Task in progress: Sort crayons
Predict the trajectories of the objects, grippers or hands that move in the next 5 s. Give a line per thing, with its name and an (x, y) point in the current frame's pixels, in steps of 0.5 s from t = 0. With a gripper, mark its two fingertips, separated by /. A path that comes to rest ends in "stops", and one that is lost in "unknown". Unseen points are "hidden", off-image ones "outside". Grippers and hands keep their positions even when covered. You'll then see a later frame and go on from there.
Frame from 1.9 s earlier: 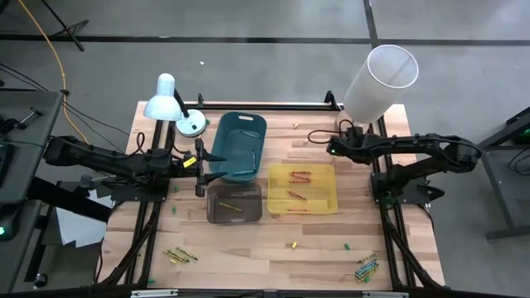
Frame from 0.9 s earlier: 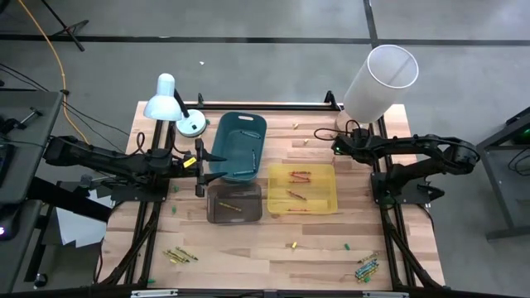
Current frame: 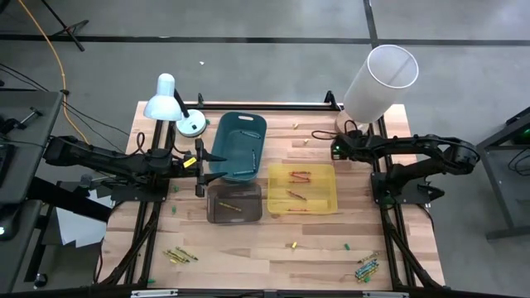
robot's right gripper: (344, 152)/(353, 152) (344, 151)/(354, 150) (348, 151)/(352, 150) (350, 151)/(352, 151) (347, 151)/(347, 151) (346, 148)/(346, 148) (342, 147)/(346, 146) (343, 147)/(349, 146) (344, 149)/(345, 149) (343, 149)/(343, 149) (331, 137)/(331, 137)

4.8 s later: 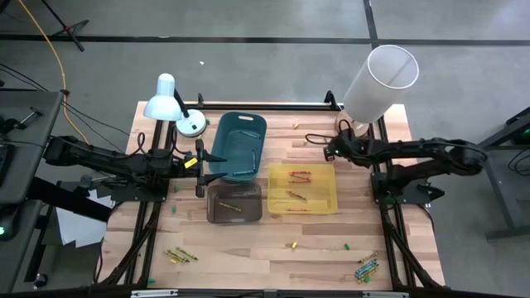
dark gray tray: (234, 204) (234, 204) (234, 204) (234, 204) (234, 204) (234, 204) (235, 204) (235, 204) (235, 204) (237, 201) (243, 193)
yellow crayon: hidden (291, 139) (274, 148) (246, 163) (233, 170) (233, 195) hidden hidden hidden hidden hidden
robot's left gripper: (227, 162)/(228, 174) (227, 162)/(228, 174) (227, 160)/(227, 172) (231, 156)/(232, 168) (234, 158)/(235, 170) (219, 161)/(219, 174) (215, 164)/(214, 178) (216, 165)/(215, 179) stops
robot's right gripper: (339, 143)/(339, 143) (304, 134)/(304, 134) (285, 146)/(285, 146) (250, 165)/(250, 165) (234, 170)/(234, 170) (239, 197)/(239, 197) (231, 212)/(231, 212) (232, 201)/(232, 200) (230, 202)/(229, 198) (249, 200)/(248, 194) (268, 178)/(267, 173)

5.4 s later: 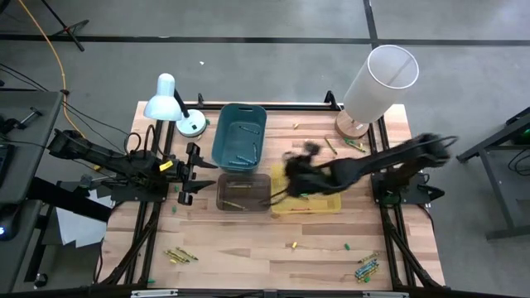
robot's right gripper: (288, 162)/(290, 158) (318, 148)/(322, 146) (322, 137)/(326, 136) (335, 160)/(340, 159) (340, 166)/(345, 165) (344, 169)/(348, 167) (339, 174)/(343, 172) (340, 155)/(344, 153) (338, 149)/(342, 147) (332, 145)/(336, 144) (331, 148)/(335, 147)

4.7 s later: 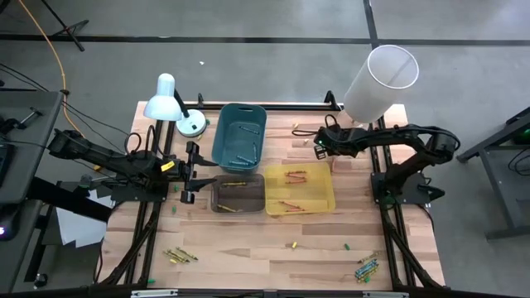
green crayon: hidden hidden hidden hidden (294, 137) (284, 136) (271, 131) (271, 129) (270, 131) (267, 135) (259, 116)
robot's left gripper: (218, 166)/(217, 180) (218, 166)/(217, 180) (218, 166)/(217, 180) (218, 166)/(217, 180) (219, 167)/(218, 180) (218, 165)/(218, 178) (219, 165)/(219, 178) (220, 166)/(219, 179) (220, 165)/(219, 178) (219, 152)/(222, 164) (207, 130)/(214, 138)
robot's right gripper: (331, 147)/(335, 146) (331, 148)/(335, 147) (335, 145)/(335, 145) (314, 135)/(314, 135) (297, 141)/(297, 141) (286, 141)/(286, 141) (272, 132)/(272, 132) (271, 133)/(271, 133) (271, 133)/(271, 133) (270, 141)/(270, 141) (261, 120)/(261, 120)

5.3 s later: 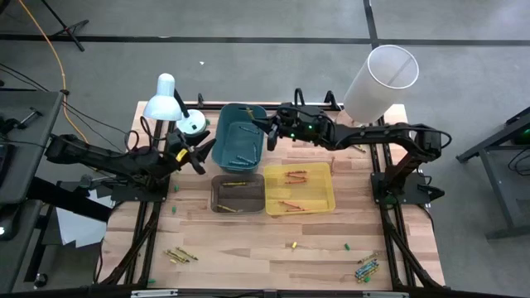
green crayon: (251, 115) (250, 109) (263, 129) (296, 147) (301, 151) (298, 142) (276, 138) (255, 145) (251, 140) (240, 140) (205, 160)
robot's left gripper: (210, 133)/(216, 140) (215, 134)/(219, 142) (218, 132)/(222, 140) (225, 123)/(230, 130) (246, 124)/(251, 132) (244, 122)/(249, 133) (250, 130)/(252, 140) (256, 134)/(257, 146) (256, 137)/(256, 140) (242, 133)/(242, 134) (226, 190)/(226, 190)
robot's right gripper: (253, 120)/(254, 120) (254, 115)/(254, 115) (269, 135)/(269, 134) (302, 151)/(302, 151) (304, 155)/(304, 155) (299, 145)/(299, 144) (275, 141)/(275, 141) (255, 147)/(255, 146) (255, 145)/(255, 144) (265, 135)/(266, 132) (287, 122)/(292, 113)

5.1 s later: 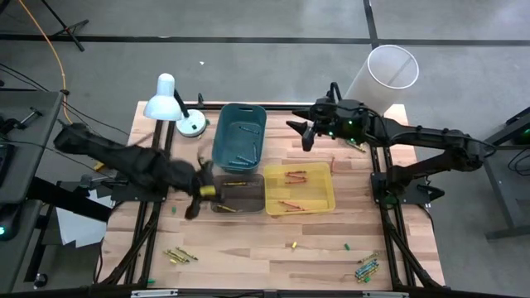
green crayon: (200, 163) hidden hidden hidden hidden hidden (234, 253) (234, 249) stops
robot's left gripper: (224, 199)/(224, 199) (216, 235)/(216, 235) (228, 238)/(228, 238) (236, 238)/(236, 238) (238, 236)/(237, 239) (236, 234)/(234, 242) (222, 249)/(222, 249) (190, 269)/(190, 269) (178, 259)/(178, 259) (185, 251)/(181, 258) (189, 247)/(185, 256)
robot's right gripper: (287, 122)/(292, 114) (290, 130)/(295, 120) (291, 131)/(296, 122) (294, 134)/(298, 124) (295, 136)/(299, 126) (295, 136)/(299, 126) (295, 136)/(300, 126) (292, 137)/(297, 128) (288, 145)/(293, 139) (290, 147)/(295, 140) (291, 149)/(296, 141)

